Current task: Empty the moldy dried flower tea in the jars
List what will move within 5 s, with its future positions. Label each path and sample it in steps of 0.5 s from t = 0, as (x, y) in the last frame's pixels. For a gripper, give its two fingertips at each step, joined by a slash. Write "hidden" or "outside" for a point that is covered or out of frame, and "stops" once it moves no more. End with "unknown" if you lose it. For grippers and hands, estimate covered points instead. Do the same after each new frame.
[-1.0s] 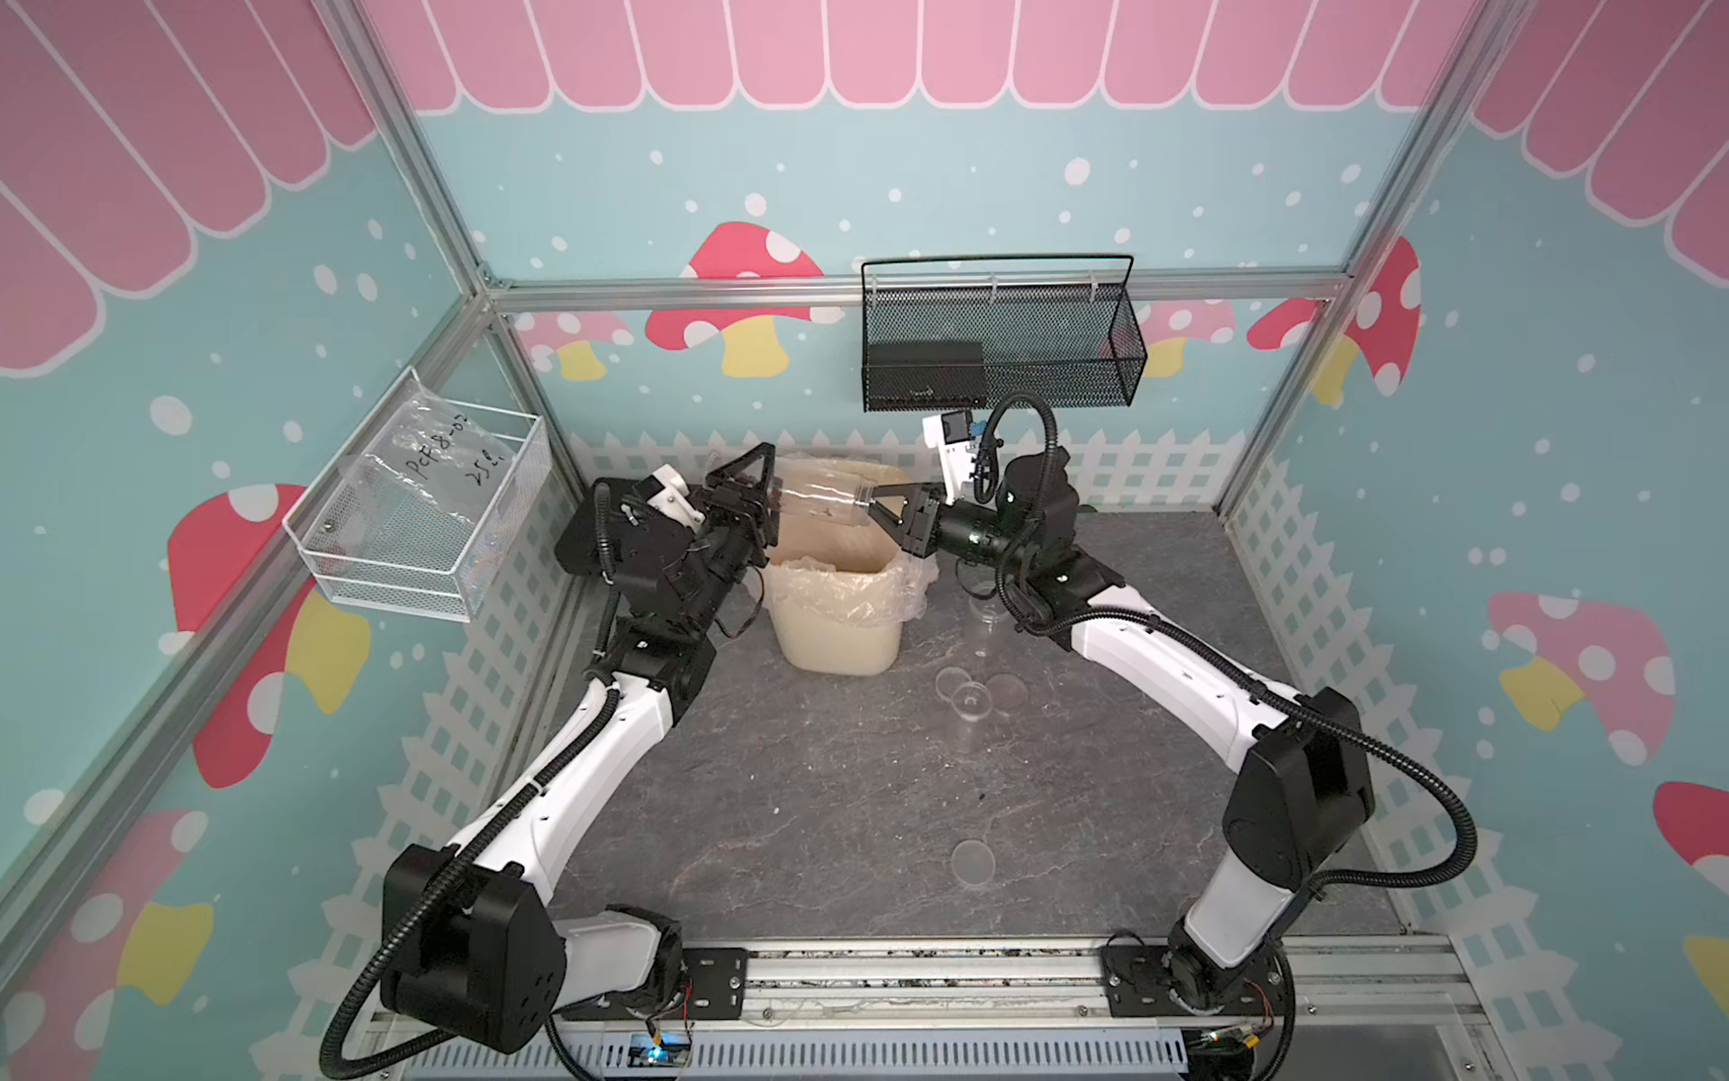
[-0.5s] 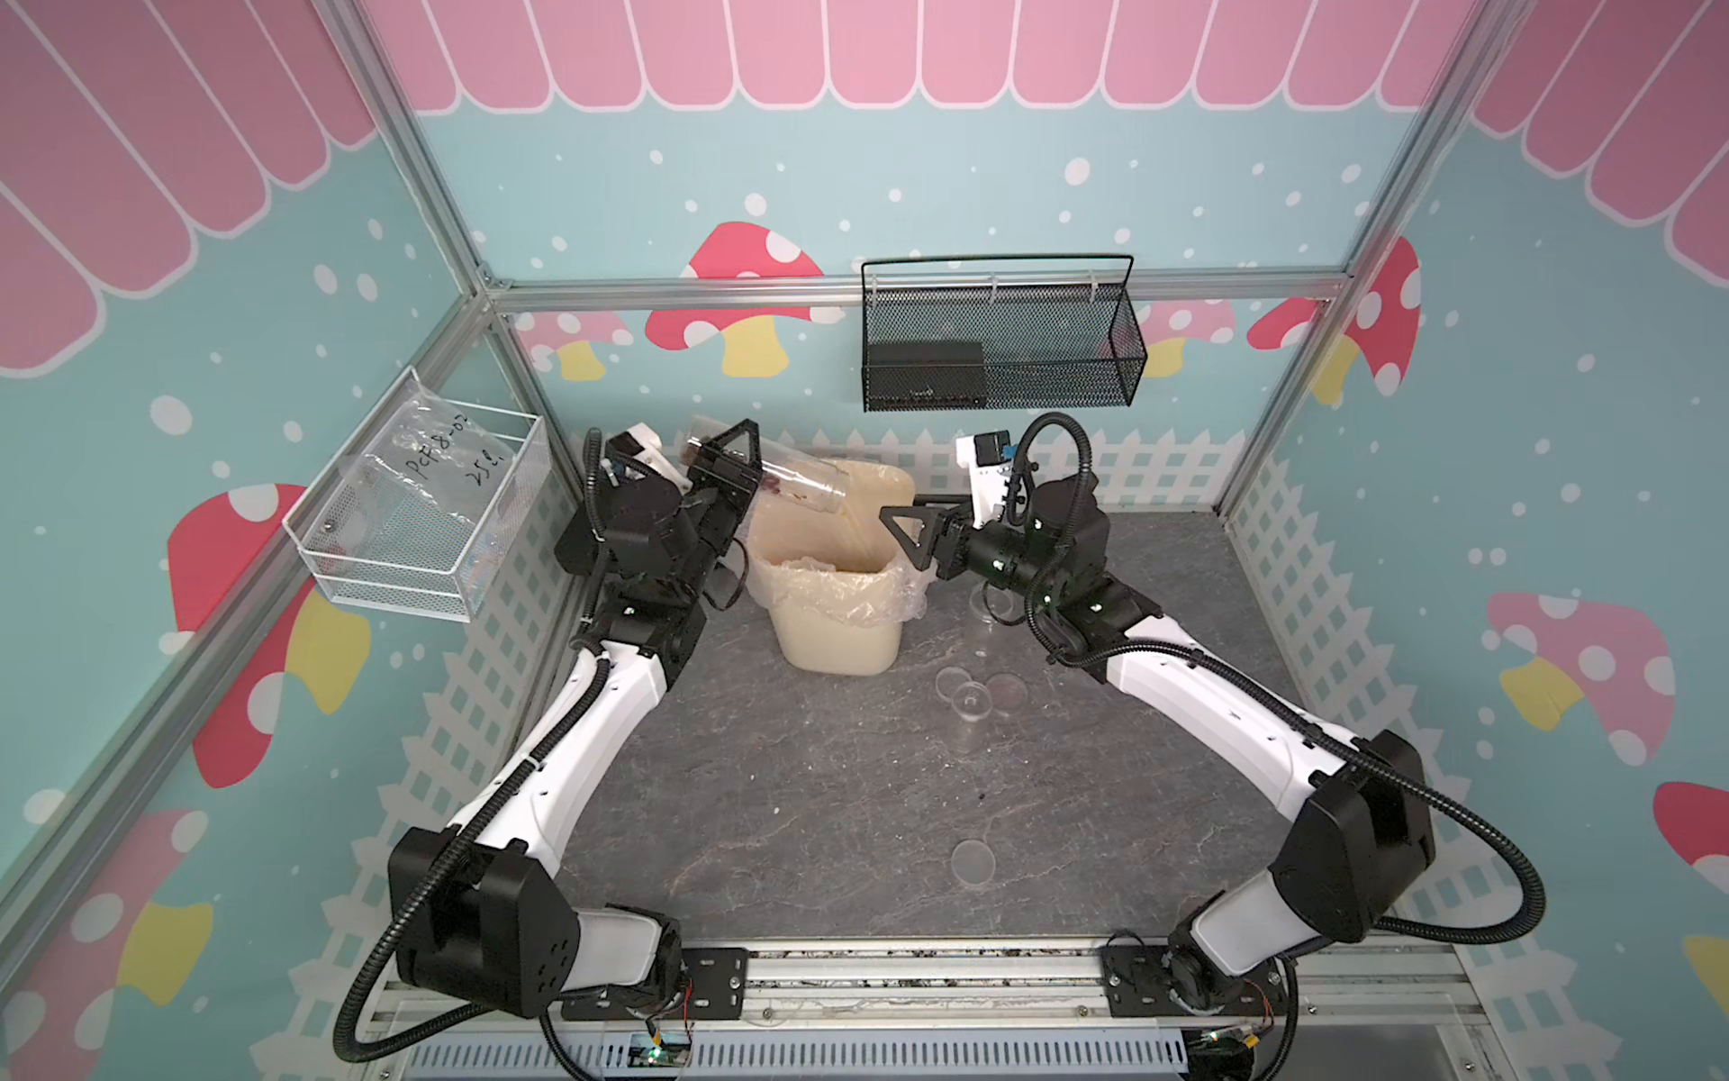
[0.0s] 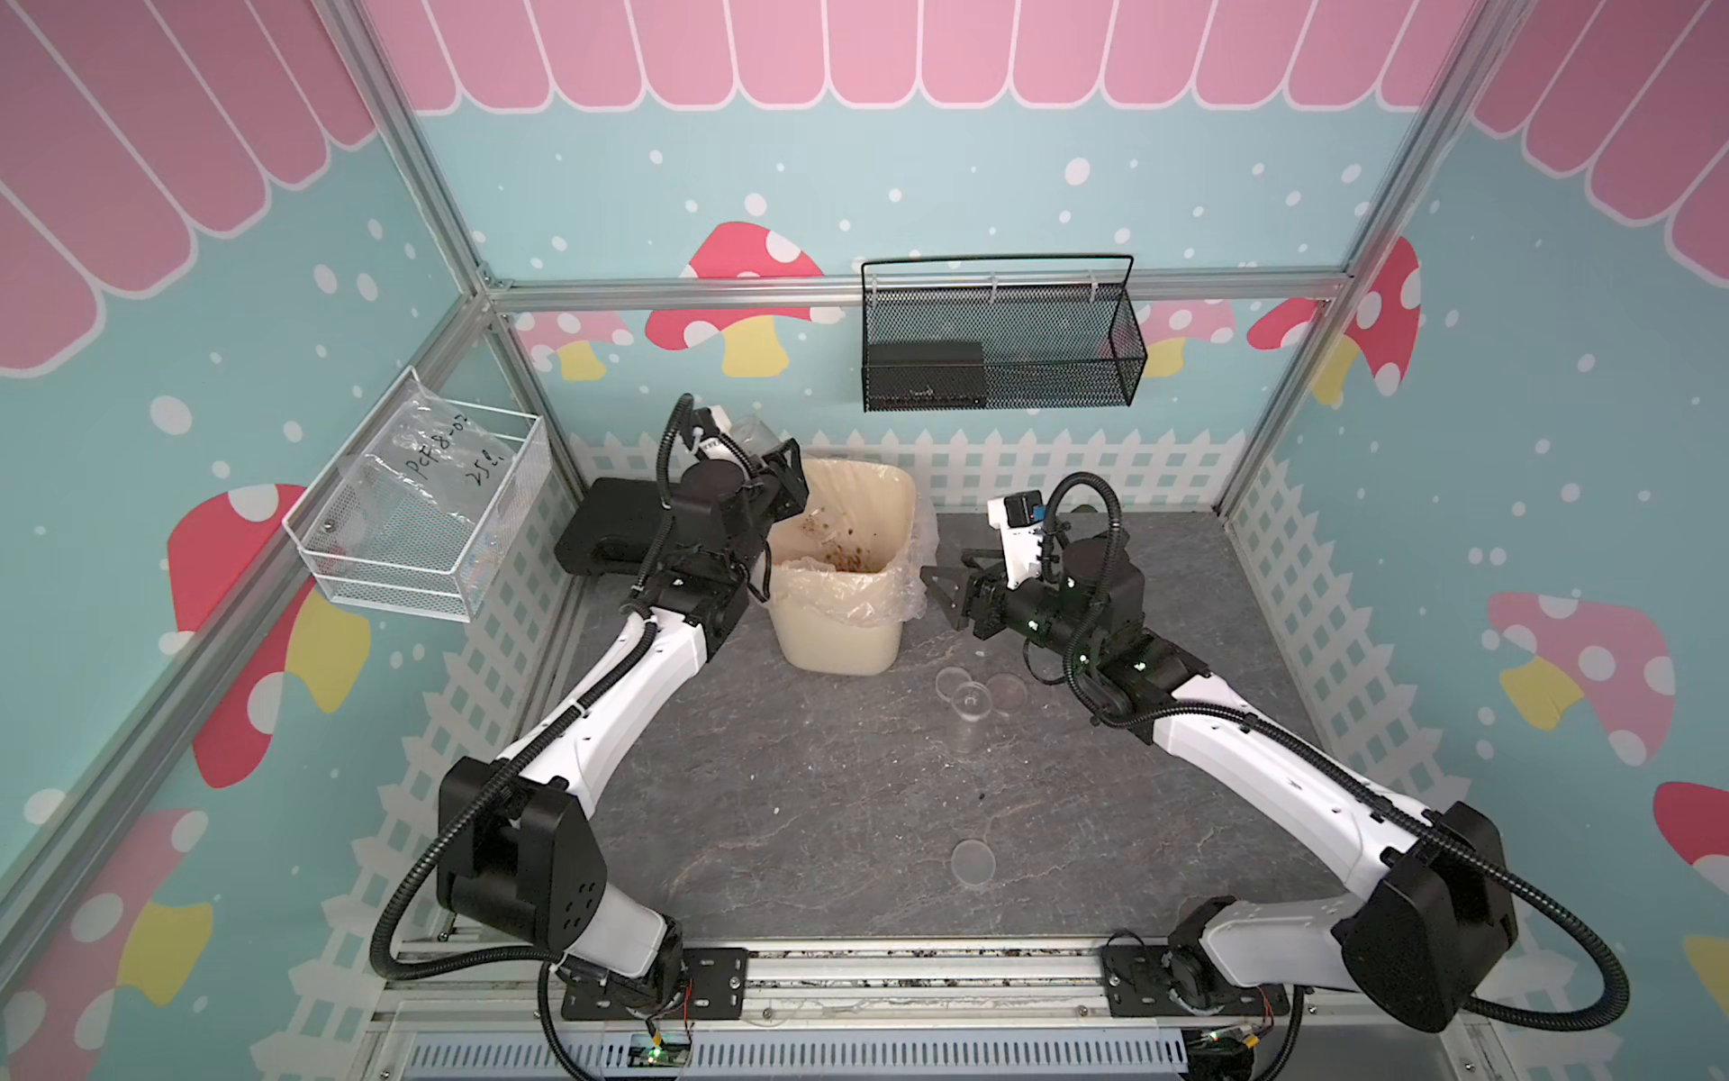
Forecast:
clear plastic jar: (762, 454) (794, 450) (799, 445) (805, 449) (805, 449) (781, 449) (786, 468) (807, 500) (816, 511) (826, 523) (845, 533)
robot's left gripper: (760, 456)/(792, 443) (789, 447)/(829, 444) (776, 451)/(814, 446) (788, 443)/(828, 439) (795, 448)/(834, 444) (788, 449)/(827, 444) (756, 439)/(773, 418) (782, 476)/(786, 451) (795, 483)/(800, 458) (807, 490)/(812, 466) (772, 523)/(805, 487)
robot's right gripper: (922, 571)/(959, 555) (949, 599)/(990, 581) (953, 608)/(995, 590) (955, 608)/(998, 589) (954, 610)/(997, 592) (951, 615)/(991, 596) (932, 569)/(947, 559) (907, 546)/(908, 542) (886, 539)/(885, 536) (872, 538)/(871, 537) (874, 559)/(874, 558)

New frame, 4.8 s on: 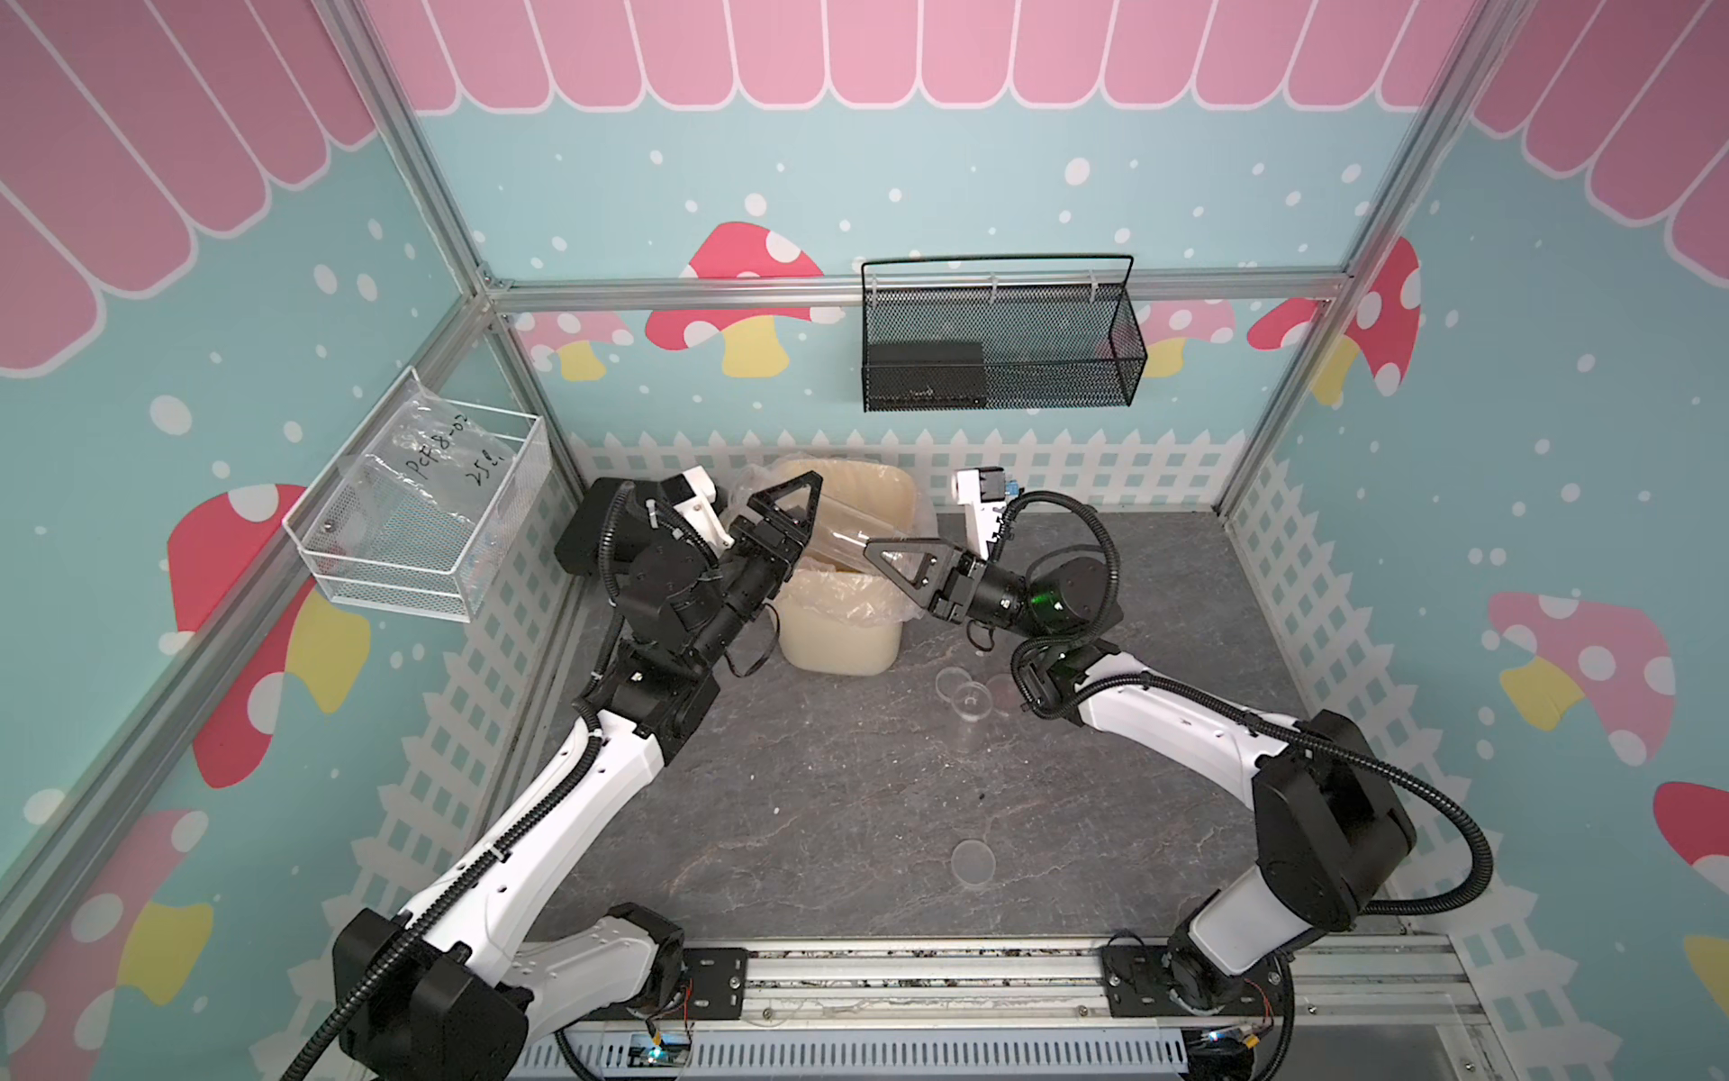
clear plastic jar: (832, 532) (864, 535) (897, 623) (929, 712) (948, 768) (938, 771) (929, 775) stops
robot's left gripper: (802, 508)/(815, 476) (711, 537)/(772, 517) (710, 606)/(785, 616) (703, 618)/(779, 627) (702, 619)/(779, 627) (702, 621)/(779, 628) (702, 621)/(779, 628) (702, 621)/(778, 628) (653, 636)/(733, 623) (624, 688)/(698, 660) (632, 680)/(702, 658)
robot's right gripper: (869, 547)/(868, 545) (906, 571)/(908, 568) (935, 643)/(938, 640) (931, 732)/(935, 728) (935, 766)/(939, 762) (933, 787)/(937, 782) (921, 785)/(935, 770) (907, 756)/(923, 736) (909, 674)/(952, 630) (1064, 624)/(1147, 612) (1110, 659)/(1182, 657)

